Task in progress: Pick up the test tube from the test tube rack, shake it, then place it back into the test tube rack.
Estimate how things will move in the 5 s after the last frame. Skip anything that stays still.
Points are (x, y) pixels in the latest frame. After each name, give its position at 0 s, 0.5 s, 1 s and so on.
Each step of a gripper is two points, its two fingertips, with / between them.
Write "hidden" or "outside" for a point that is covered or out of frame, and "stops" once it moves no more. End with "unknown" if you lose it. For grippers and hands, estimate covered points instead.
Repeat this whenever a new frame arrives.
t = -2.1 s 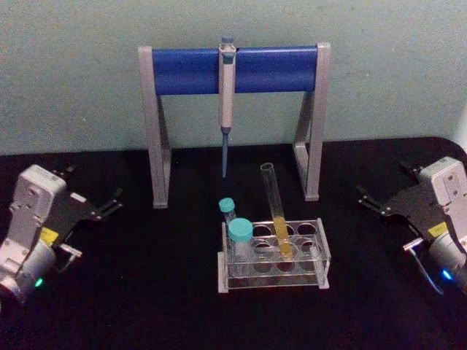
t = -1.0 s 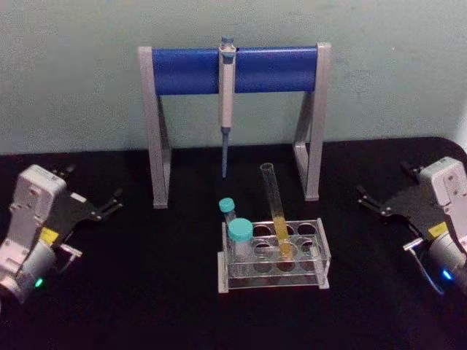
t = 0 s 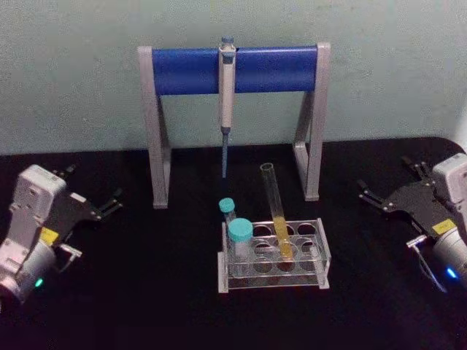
robot's right gripper: (362, 181)/(404, 158) (335, 180)/(374, 153) (303, 191)/(337, 160) (278, 201)/(307, 167) (262, 204)/(289, 170) (261, 201)/(288, 169) (262, 200)/(289, 168) (264, 196)/(286, 170) (271, 188)/(280, 178) stops

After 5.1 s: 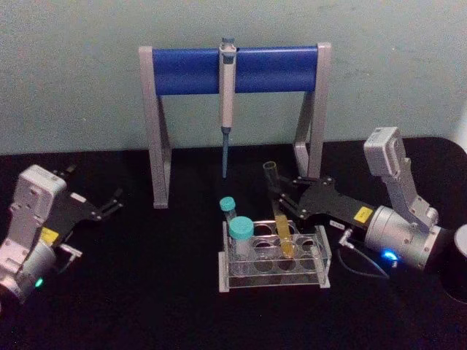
glass test tube with orange liquid: (279, 211) (283, 192) (287, 173) (290, 155) (292, 166) (306, 165) (298, 159) (289, 164) (295, 180) (308, 171) (294, 166)
robot's right gripper: (273, 187)/(280, 179) (281, 169)/(288, 161) (292, 141)/(300, 133) (295, 130)/(303, 122) (294, 142)/(300, 133) (312, 143)/(319, 135) (304, 130)/(312, 122) (283, 141)/(290, 132) (300, 159)/(306, 150) (315, 146)/(322, 137) (295, 140)/(301, 131)

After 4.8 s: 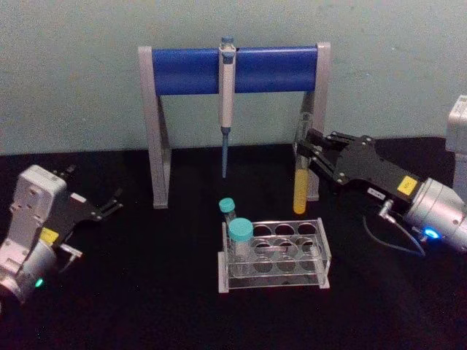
glass test tube with orange liquid: (303, 163) (280, 169) (281, 189) (306, 181) (303, 166) (283, 171) (286, 185) (286, 188) stops
robot's right gripper: (303, 141)/(310, 132) (281, 146)/(287, 138) (284, 166)/(290, 156) (309, 158)/(315, 149) (303, 142)/(310, 134) (285, 148)/(291, 139) (288, 162)/(294, 153) (287, 165)/(293, 156) (287, 162)/(293, 154) (285, 164)/(291, 155) (284, 167)/(290, 159)

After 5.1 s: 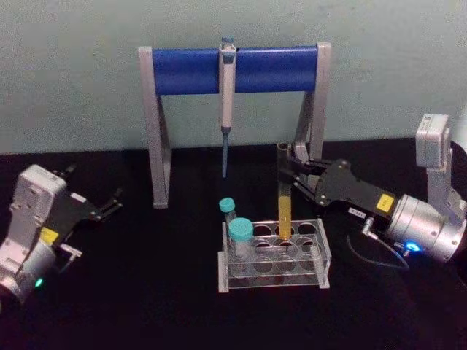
glass test tube with orange liquid: (285, 191) (284, 196) (283, 201) (283, 205) (282, 210) (282, 213) (281, 214) stops
robot's right gripper: (284, 168)/(290, 160) (283, 174)/(289, 166) (282, 178)/(288, 171) (282, 183)/(287, 176) (280, 188)/(286, 180) (280, 189)/(285, 182) (280, 189)/(285, 182) (273, 195)/(288, 174) (270, 202)/(293, 169) (283, 179)/(310, 148) (337, 148)/(379, 131)

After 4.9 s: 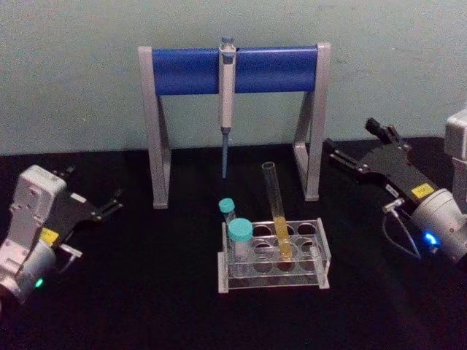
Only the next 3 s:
robot's right gripper: (333, 142)/(374, 123) (332, 181)/(372, 166) stops

